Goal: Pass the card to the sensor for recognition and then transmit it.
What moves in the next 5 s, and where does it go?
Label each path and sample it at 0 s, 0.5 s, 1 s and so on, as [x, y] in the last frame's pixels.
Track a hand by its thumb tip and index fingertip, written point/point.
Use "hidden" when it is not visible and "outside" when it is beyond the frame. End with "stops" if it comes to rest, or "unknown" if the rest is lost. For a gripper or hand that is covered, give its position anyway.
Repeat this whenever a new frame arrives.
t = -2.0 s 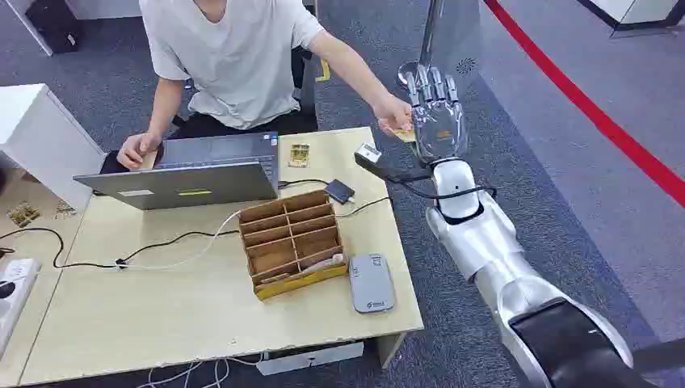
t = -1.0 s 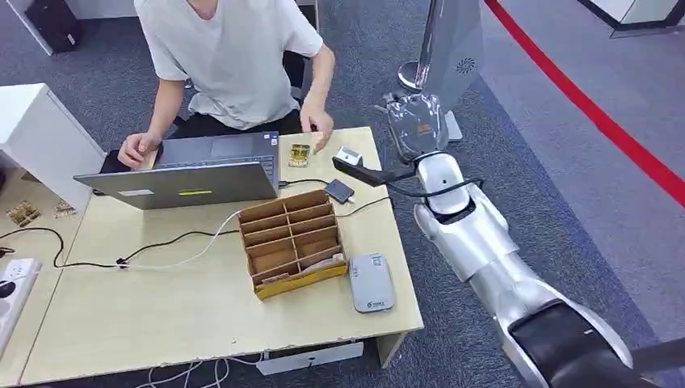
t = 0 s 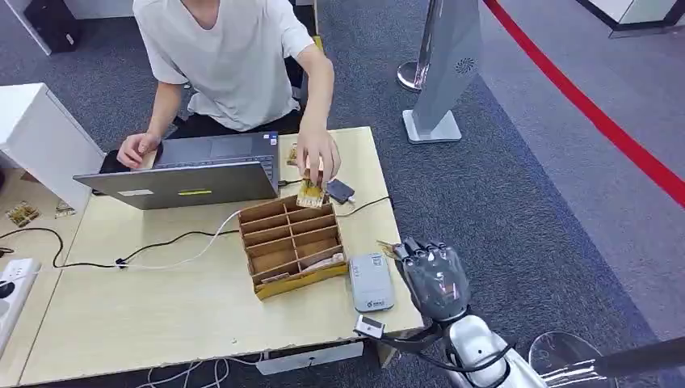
gold patterned card: [391, 251] [365, 279] [355, 307] [347, 304] [354, 277] [362, 274] [362, 274] hidden hidden [298, 154] [298, 155]
gold patterned card: [311, 194] hidden [324, 265] [324, 265] [324, 265] [324, 265] [324, 265] [324, 265] [324, 265] hidden [324, 265]
five-fingered robot hand: [399, 263]/[396, 249] [374, 288]/[370, 275] [357, 314]/[353, 300] [353, 311]/[349, 297] [362, 286]/[358, 271] [366, 283]/[363, 269] [354, 242]/[351, 227] [319, 183]/[314, 164] [291, 205]/[278, 176] [306, 247]/[285, 205] [337, 270]/[317, 223]
human hand on the left: [142, 150]/[141, 162] [142, 150]/[141, 163] [142, 150]/[141, 163] [143, 149]/[142, 162] [159, 142]/[161, 154] [184, 135]/[193, 144] [185, 136]/[193, 146] [184, 135]/[193, 145] [198, 134]/[205, 146] [220, 132]/[224, 147] [218, 131]/[222, 146]
human hand on the right: [302, 174]/[314, 184] [307, 233]/[322, 244] [313, 263]/[326, 270] [310, 197]/[322, 212] [327, 158]/[332, 172] [350, 174]/[345, 190] [340, 174]/[341, 189] [310, 164]/[322, 178] [294, 148]/[302, 160] [294, 140]/[302, 148] [290, 146]/[303, 152]

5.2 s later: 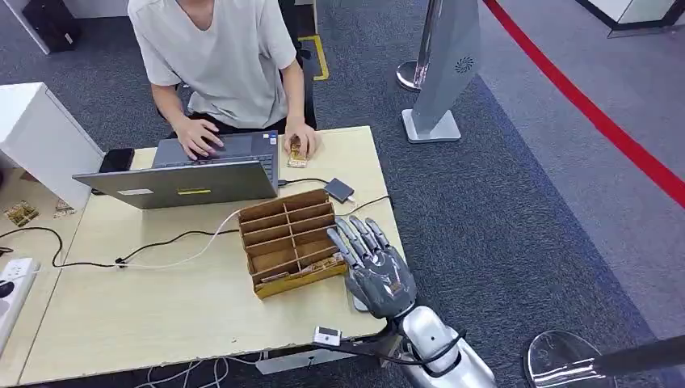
five-fingered robot hand: [349, 280]/[330, 230] [324, 286]/[307, 233] [323, 277]/[310, 226] [335, 276]/[324, 226] [333, 281]/[322, 229] [327, 286]/[316, 233] [326, 286]/[313, 236] [324, 287]/[311, 239] [322, 285]/[311, 248] [318, 280]/[311, 266] [314, 275]/[308, 260]

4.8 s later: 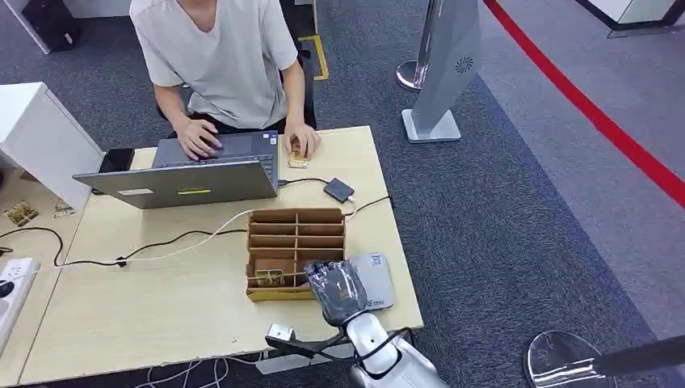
five-fingered robot hand: [315, 282]/[308, 269] [312, 264]/[307, 248] [303, 173]/[299, 155] [291, 123]/[286, 103] [279, 125]/[264, 84] [350, 122]/[342, 73] [520, 153]/[528, 118] [588, 178]/[603, 146] [640, 201]/[660, 172] [628, 212]/[644, 193] [603, 225]/[621, 202]
human hand on the right: [289, 150]/[303, 153] [289, 149]/[303, 152] [292, 138]/[303, 145] [278, 122]/[292, 131] [300, 120]/[315, 131] [324, 143]/[312, 147] [329, 137]/[318, 151] stops

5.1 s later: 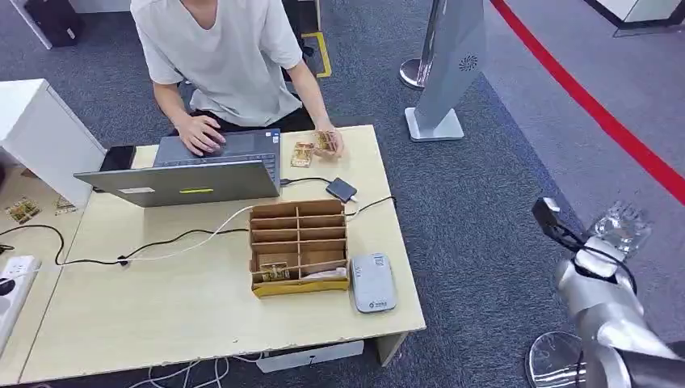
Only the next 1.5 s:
robot's right hand: [629, 224] outside outside outside

